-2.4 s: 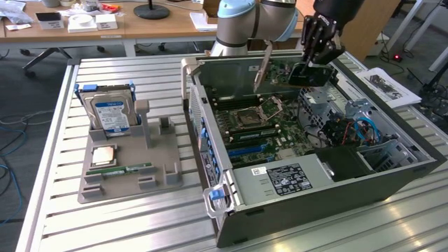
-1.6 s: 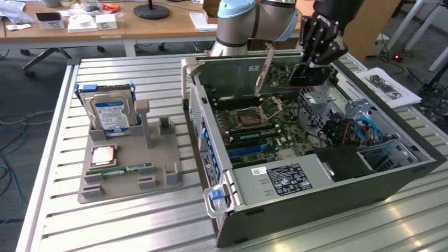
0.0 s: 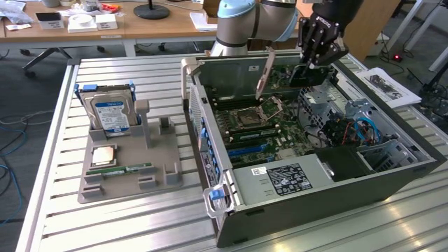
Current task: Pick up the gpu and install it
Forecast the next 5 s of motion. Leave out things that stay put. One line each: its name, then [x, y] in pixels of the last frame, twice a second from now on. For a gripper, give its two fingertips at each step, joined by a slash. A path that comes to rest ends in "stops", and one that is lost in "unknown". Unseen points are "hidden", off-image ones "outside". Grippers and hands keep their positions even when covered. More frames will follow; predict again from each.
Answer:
graphics card: [296, 74] [295, 75] [294, 76] [293, 77] [292, 78] [291, 79] [290, 80] [289, 81] [288, 82] [286, 83] [285, 84]
black robot gripper: [311, 67]/[307, 64] [310, 68]/[306, 65] [309, 69]/[305, 65] [308, 70]/[304, 66] [307, 71]/[303, 67] [306, 71]/[302, 68] [304, 72]/[300, 69] [303, 73]/[299, 70] [302, 74]/[298, 71] [300, 76]/[297, 72] [299, 77]/[295, 74]

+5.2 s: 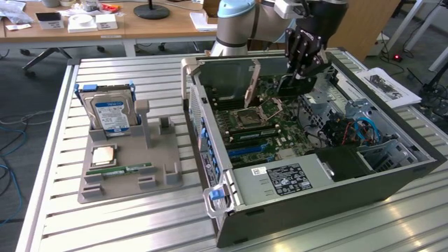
graphics card: [284, 85] [283, 86] [282, 86] [281, 87] [280, 88] [279, 88] [278, 90] [277, 91] [275, 93] [274, 94] [273, 96]
black robot gripper: [298, 78]/[295, 74] [297, 79]/[293, 75] [295, 79]/[292, 76] [294, 80]/[291, 77] [293, 81]/[290, 77] [292, 81]/[289, 78] [291, 83]/[288, 79] [290, 84]/[286, 81] [289, 86]/[285, 82] [287, 87]/[284, 84] [286, 89]/[283, 85]

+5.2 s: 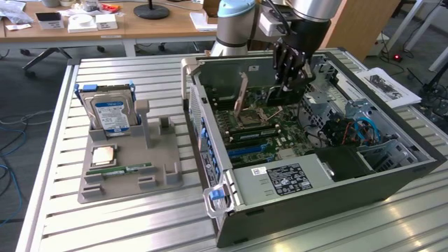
graphics card: [273, 97] [272, 98] [270, 100] [269, 102] [267, 104] [266, 106] [265, 107] [265, 108] [265, 108] [264, 111] [263, 113]
black robot gripper: [286, 90]/[282, 86] [284, 91]/[281, 88] [283, 93]/[280, 90] [281, 96]/[279, 92] [280, 98]/[277, 94] [279, 99]/[276, 96] [279, 101]/[276, 97] [278, 102]/[275, 98] [278, 103]/[275, 99] [277, 105]/[274, 101] [277, 107]/[274, 104]

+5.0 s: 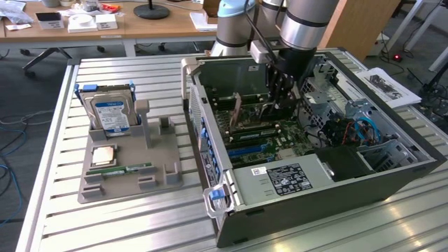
graphics card: [263, 113] [263, 115] [262, 116] [262, 117] [262, 118] [263, 119] [263, 121] [264, 122] stops
black robot gripper: [277, 107]/[274, 104] [276, 109]/[273, 105] [276, 110]/[273, 106] [275, 111]/[272, 108] [276, 113]/[273, 109] [276, 114]/[273, 111] [277, 116]/[274, 112] [277, 117]/[274, 114] stops

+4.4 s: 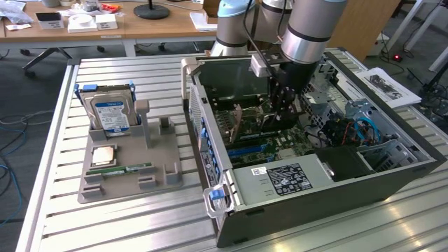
graphics card: [265, 124] [264, 125] [263, 125] [263, 126] [262, 127] [260, 128] [259, 129] [258, 130] stops
black robot gripper: [278, 119]/[275, 115] [277, 120]/[274, 117] [277, 121]/[274, 118] [277, 122]/[274, 119] [275, 123]/[272, 119] [273, 124]/[270, 120] [272, 125]/[269, 122] [271, 125]/[268, 122] stops

